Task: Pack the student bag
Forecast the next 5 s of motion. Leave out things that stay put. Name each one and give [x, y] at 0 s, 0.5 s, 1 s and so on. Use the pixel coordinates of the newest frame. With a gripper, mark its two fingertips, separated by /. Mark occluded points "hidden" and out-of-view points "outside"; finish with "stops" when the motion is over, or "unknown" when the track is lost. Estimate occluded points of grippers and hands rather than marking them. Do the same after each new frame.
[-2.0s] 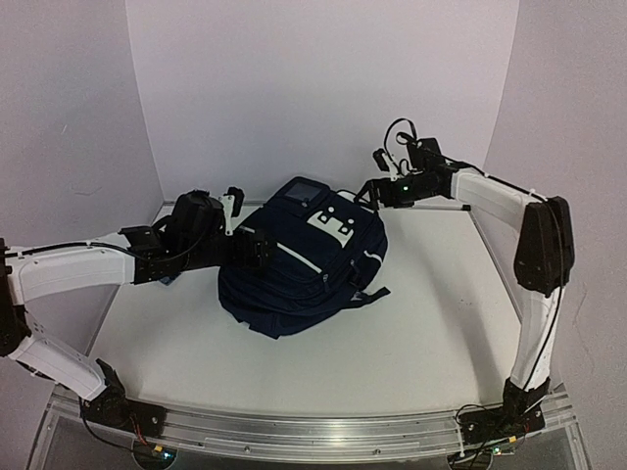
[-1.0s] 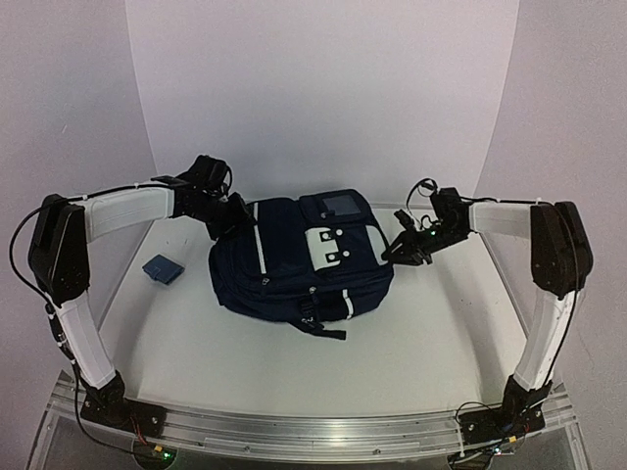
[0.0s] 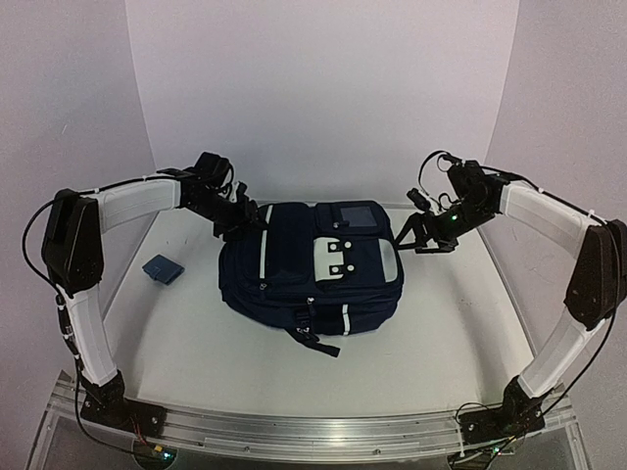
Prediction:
navy blue backpack: [311, 269] [311, 269] [312, 270] [319, 272] [327, 274] [328, 278] [327, 279] [327, 279] [329, 280] [333, 281] [335, 281]
left gripper: [268, 226]/[245, 240] [268, 235]/[241, 252] [269, 242]/[240, 261] [276, 239]/[251, 254] [283, 236]/[262, 246] [327, 250]/[314, 258] [355, 274]/[346, 279] [349, 281]/[340, 283] [329, 273]/[319, 276] [305, 264]/[294, 267] [314, 256]/[298, 264]
right gripper: [395, 246]/[414, 252] [394, 252]/[414, 261] [393, 258]/[414, 271] [392, 273]/[408, 281] [391, 287]/[403, 292] [390, 291]/[400, 295] [389, 292]/[400, 296] [388, 292]/[400, 296] [392, 293]/[403, 297] [399, 294]/[407, 297] [405, 292]/[416, 296]

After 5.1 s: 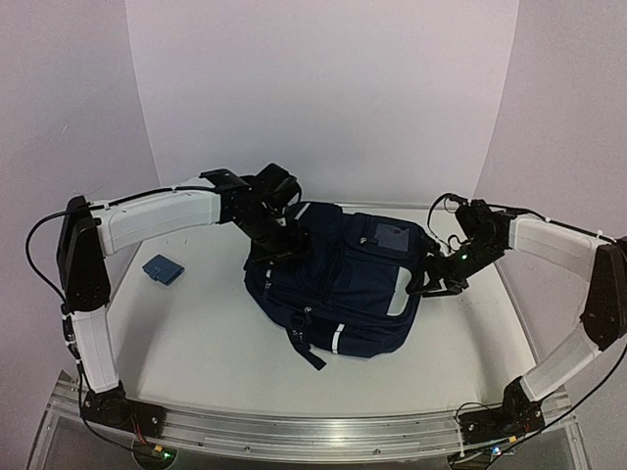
small blue wallet: [163, 269] [163, 269] [163, 269] [163, 269] [164, 269] [164, 263] [182, 213] [258, 176] [304, 174] [316, 182] [328, 172]
left gripper: [312, 253]/[294, 261] [243, 226]/[207, 250] [167, 242]/[140, 272] [168, 263]/[154, 282] [169, 272]/[162, 284] [167, 267]/[161, 275] [182, 219]/[178, 225] [255, 181]/[252, 186] [296, 178]/[294, 183] [308, 182]/[305, 187] [306, 168]/[297, 183]
right gripper: [407, 292]/[420, 296] [417, 266]/[426, 270] [405, 252]/[412, 257] [404, 241]/[411, 247] [405, 240]/[412, 246] [406, 239]/[412, 245] [399, 220]/[404, 224] [360, 220]/[370, 230] [341, 221]/[352, 231] [335, 206]/[341, 215] [339, 176]/[341, 182]

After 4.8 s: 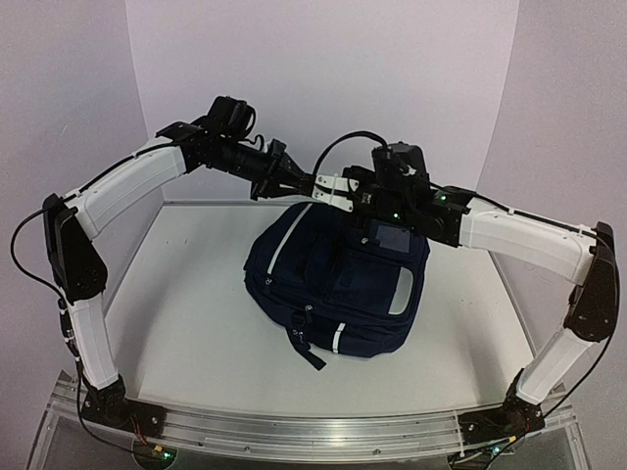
small blue wallet: [320, 188] [342, 141] [339, 139] [336, 138] [334, 143] [337, 195] [325, 236] [312, 248] [311, 251] [320, 249] [329, 250]
left gripper: [312, 185]/[310, 191] [294, 134]/[270, 168] [303, 133]/[287, 157] [313, 131]/[304, 147] [322, 137]/[319, 143] [327, 186]/[324, 191] [320, 225]/[317, 229] [309, 238]/[306, 242] [307, 242]/[304, 245] [315, 239]/[313, 243] [323, 241]/[320, 245]
right gripper: [331, 194]/[333, 201] [354, 140]/[356, 145] [354, 137]/[356, 141] [354, 133]/[356, 138] [357, 136]/[359, 141] [379, 176]/[388, 187] [388, 226]/[404, 238] [395, 283]/[416, 291] [403, 296]/[417, 301] [414, 285]/[422, 288] [399, 259]/[409, 263]

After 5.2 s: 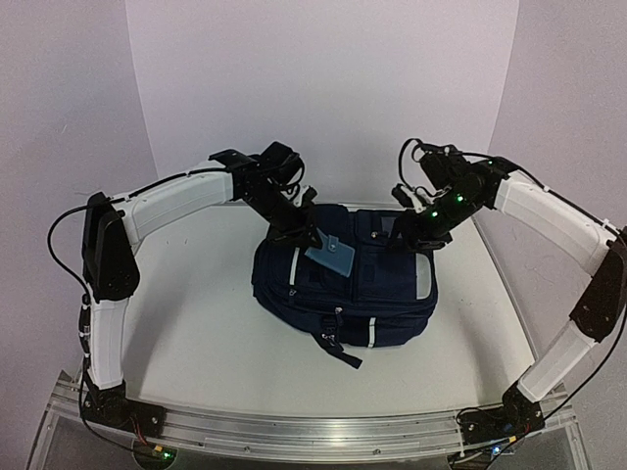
small blue wallet: [330, 253] [323, 252] [319, 252] [317, 252] [315, 253] [313, 255] [314, 252] [322, 246] [329, 262] [343, 256] [349, 260]
left gripper: [323, 244]/[320, 248] [316, 244]/[313, 248] [311, 244]/[308, 248] [310, 244]/[307, 248] [308, 245]/[305, 249] [306, 247]/[303, 251] [306, 244]/[304, 248] [315, 239]/[312, 243] [322, 257]/[319, 260] [336, 250]/[333, 254] [343, 253]/[339, 258]
right gripper: [386, 246]/[397, 251] [365, 259]/[373, 262] [352, 265]/[359, 268] [353, 260]/[359, 263] [349, 262]/[356, 265] [346, 268]/[354, 271] [351, 266]/[358, 268] [357, 257]/[362, 260] [357, 254]/[362, 257] stops

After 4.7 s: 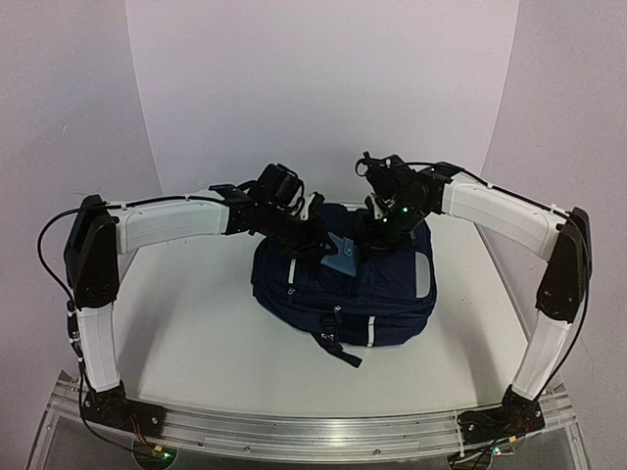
small blue wallet: [345, 256] [351, 263] [357, 270] [357, 273] hidden hidden hidden hidden hidden hidden hidden
left gripper: [338, 250]/[335, 254] [346, 256]/[342, 260] [352, 262]/[347, 267] [347, 270]/[342, 274] [351, 276]/[345, 280] [350, 265]/[344, 270] [326, 256]/[318, 262] [317, 258]/[308, 264] [324, 262]/[316, 268] [332, 264]/[324, 271] [343, 266]/[336, 273]
right gripper: [361, 251]/[366, 254] [361, 251]/[366, 254] [360, 251]/[366, 254] [356, 251]/[362, 254] [357, 252]/[363, 255] [353, 251]/[360, 255] [354, 250]/[363, 255] [350, 258]/[360, 263] [347, 266]/[361, 272] [391, 249]/[423, 262] [406, 274]/[427, 286]

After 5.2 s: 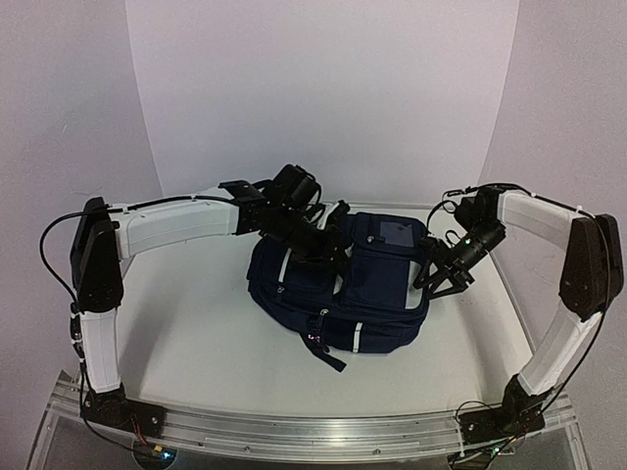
navy blue backpack: [339, 280] [338, 280] [337, 281] [337, 281] [334, 278] [331, 274] [333, 278] [335, 282] [340, 287] [326, 289] [321, 281]
left gripper: [349, 267]/[342, 274] [365, 275]/[355, 279] [381, 279]/[367, 284] [353, 243]/[326, 254] [321, 242]/[296, 251] [289, 243]/[266, 251] [283, 219]/[256, 231] [290, 203]/[259, 219] [306, 253]/[276, 268] [304, 277]/[269, 290] [297, 254]/[266, 271]
right gripper: [413, 286]/[429, 298] [408, 289]/[425, 297] [402, 291]/[423, 299] [406, 280]/[428, 291] [399, 268]/[424, 278] [392, 256]/[419, 263] [404, 237]/[431, 250] [418, 240]/[441, 262] [380, 259]/[410, 280] [352, 238]/[384, 255] [349, 245]/[379, 263]

